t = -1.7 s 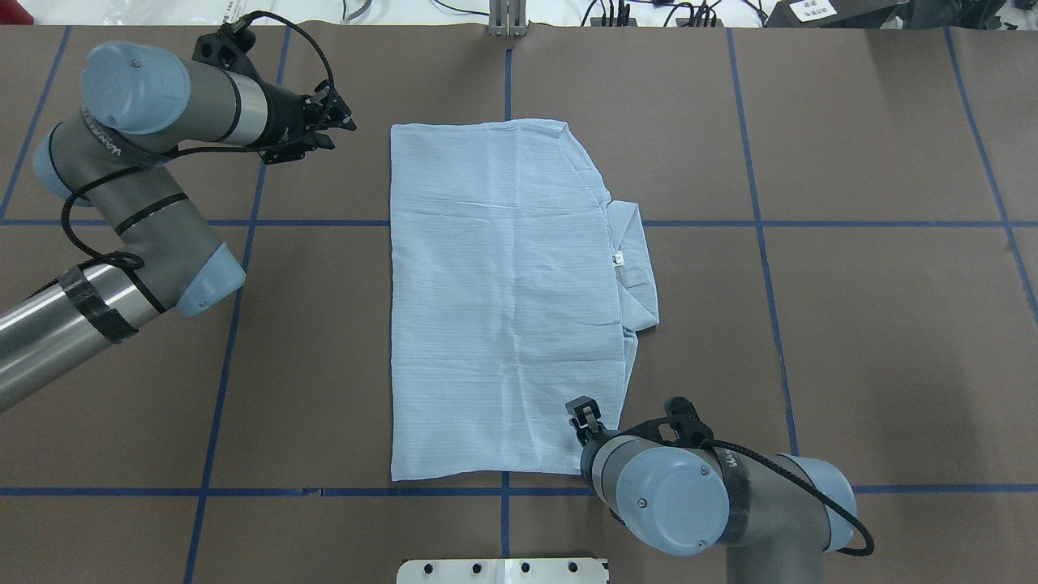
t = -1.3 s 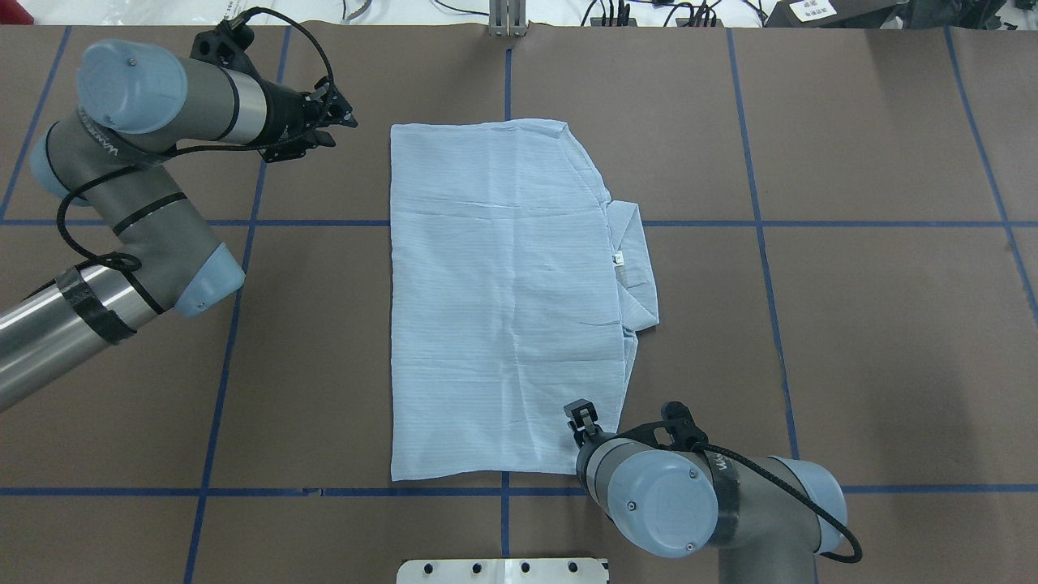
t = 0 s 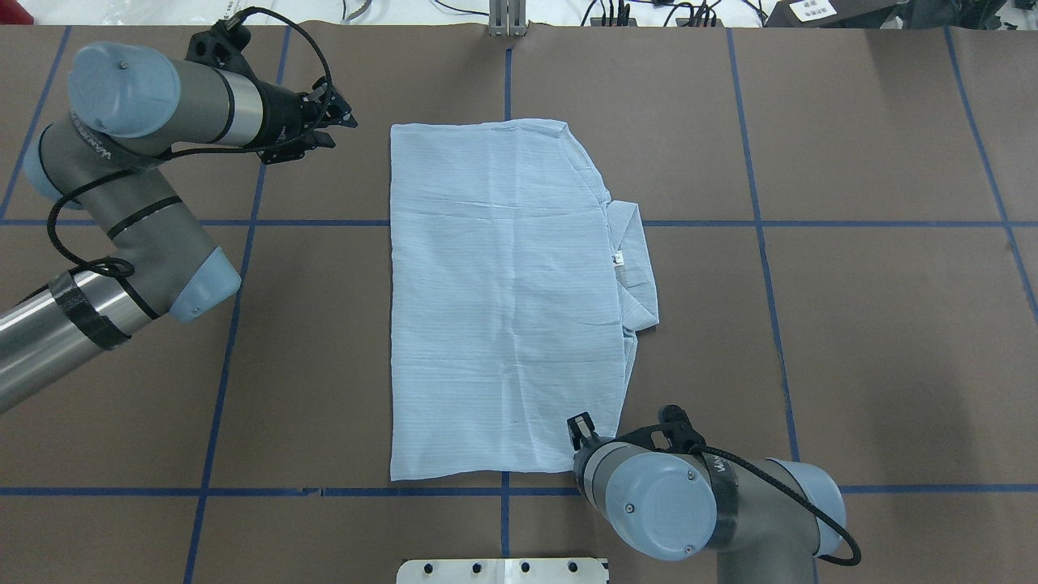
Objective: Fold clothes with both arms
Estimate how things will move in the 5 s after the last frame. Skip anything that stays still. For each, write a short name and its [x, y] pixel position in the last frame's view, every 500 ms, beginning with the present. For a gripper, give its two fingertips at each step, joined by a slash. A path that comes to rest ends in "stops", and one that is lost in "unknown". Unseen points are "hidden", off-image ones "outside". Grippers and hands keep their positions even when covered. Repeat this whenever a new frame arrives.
light blue shirt: [513, 298] [513, 298] [513, 298] [513, 298] [513, 298] [513, 298] [513, 298] [514, 304] [516, 297] [516, 273] [513, 252]
robot's left gripper: [334, 140]/[354, 121] [329, 174]/[349, 155] [333, 334]/[352, 313] [366, 437]/[388, 411] [385, 476]/[411, 450] [392, 490]/[415, 467] [408, 463]/[410, 461] [417, 451]/[417, 451] [421, 439]/[421, 439] [421, 282]/[421, 282] [412, 181]/[412, 181]
robot's right gripper: [583, 455]/[584, 458] [579, 457]/[579, 458] [579, 457]/[580, 457] [577, 458]/[577, 458] [577, 458]/[578, 458] [580, 458]/[581, 458] [581, 458]/[581, 458] [584, 462]/[584, 462] [593, 462]/[594, 462] [580, 307]/[580, 307] [560, 204]/[560, 204]

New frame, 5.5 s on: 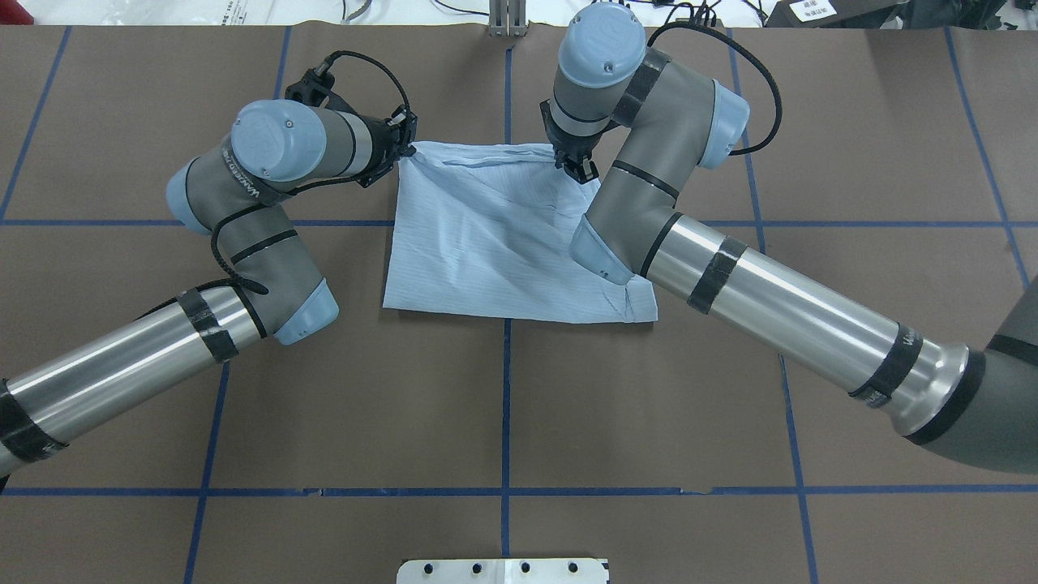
robot's left gripper: [411, 149]/[411, 149] [406, 147]/[406, 147] [385, 136]/[401, 122] [341, 128]/[371, 109] [216, 123]/[248, 120] [46, 90]/[79, 101] outside outside outside outside outside
robot's right gripper: [561, 163]/[561, 163] [566, 152]/[566, 153] [560, 126]/[573, 145] [606, 85]/[644, 124] [721, 115]/[777, 135] [884, 156]/[947, 162] [1025, 204]/outside outside outside outside outside

